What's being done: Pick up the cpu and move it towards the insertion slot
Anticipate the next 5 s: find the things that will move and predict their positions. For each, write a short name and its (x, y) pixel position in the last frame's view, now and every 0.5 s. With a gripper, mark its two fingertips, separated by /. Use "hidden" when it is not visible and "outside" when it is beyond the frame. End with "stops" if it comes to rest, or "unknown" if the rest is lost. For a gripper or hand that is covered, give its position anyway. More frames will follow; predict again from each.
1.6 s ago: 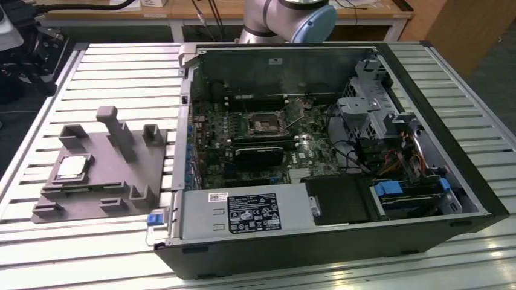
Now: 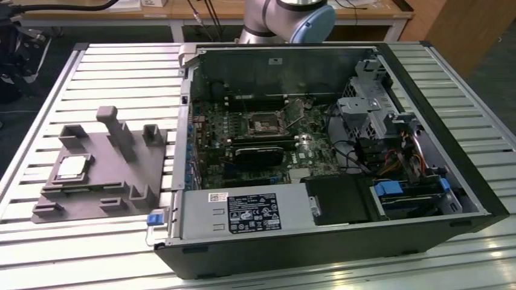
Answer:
gripper: (35, 93)/(35, 93) (32, 94)/(32, 94) (30, 94)/(30, 94) (29, 94)/(28, 94) (28, 95)/(27, 95) (27, 95)/(27, 95) (26, 95)/(26, 95) (26, 96)/(25, 96) (25, 97)/(25, 97) (25, 99)/(24, 99) (30, 103)/(23, 103)

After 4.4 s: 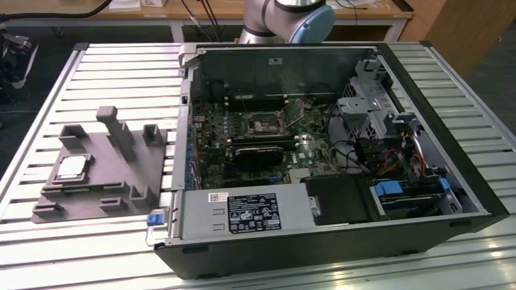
gripper: (24, 98)/(24, 98) (27, 102)/(24, 102) (37, 106)/(19, 107) (45, 109)/(14, 111) (53, 111)/(9, 113) (57, 112)/(6, 115) (59, 115)/(9, 117) (62, 116)/(7, 119) (64, 117)/(8, 120) (65, 119)/(10, 122) (66, 120)/(12, 123)

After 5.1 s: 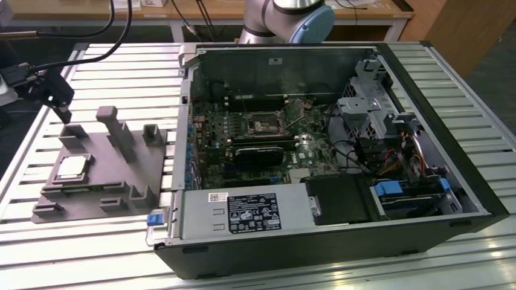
gripper: (67, 121)/(12, 124) (68, 122)/(13, 125) (69, 123)/(15, 126) (70, 125)/(16, 128) (70, 125)/(17, 128) (71, 126)/(17, 129) (71, 127)/(18, 130) (72, 128)/(19, 131) stops

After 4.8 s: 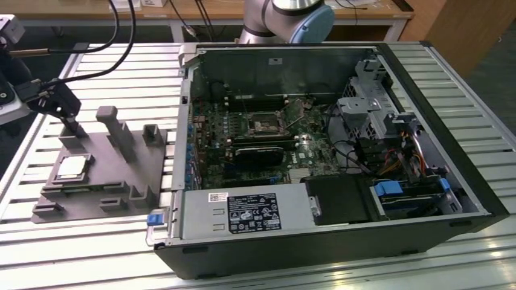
gripper: (74, 130)/(21, 133) (74, 131)/(22, 134) (75, 132)/(23, 135) (75, 133)/(24, 136) (76, 134)/(25, 137) (77, 136)/(26, 139) (78, 138)/(28, 141) (78, 140)/(31, 143) (78, 143)/(36, 146) (77, 145)/(39, 147) (78, 146)/(40, 148)

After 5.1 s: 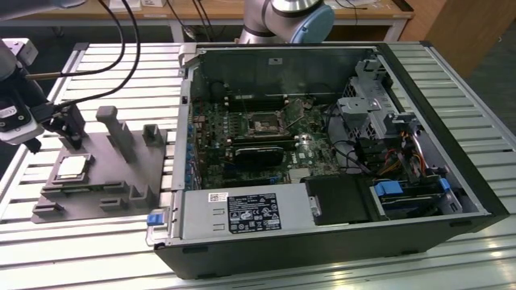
gripper: (78, 146)/(40, 149) (79, 147)/(41, 150) (79, 148)/(42, 151) (80, 148)/(42, 151) (80, 149)/(42, 151) (80, 150)/(43, 152) (81, 150)/(44, 153) (82, 152)/(45, 154) (83, 154)/(46, 157) stops

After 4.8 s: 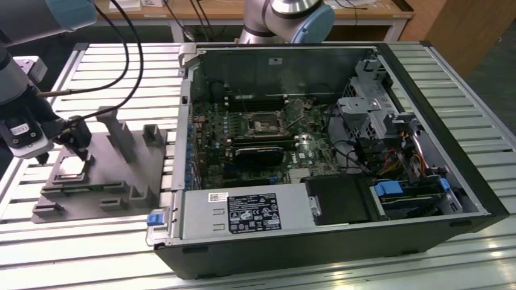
gripper: (84, 157)/(48, 160) (85, 158)/(49, 161) (86, 159)/(50, 162) (86, 160)/(51, 163) (87, 161)/(52, 164) (89, 163)/(53, 166) (89, 165)/(54, 167) (89, 166)/(56, 168) (89, 166)/(58, 169) (87, 167)/(61, 169) (86, 167)/(63, 169)

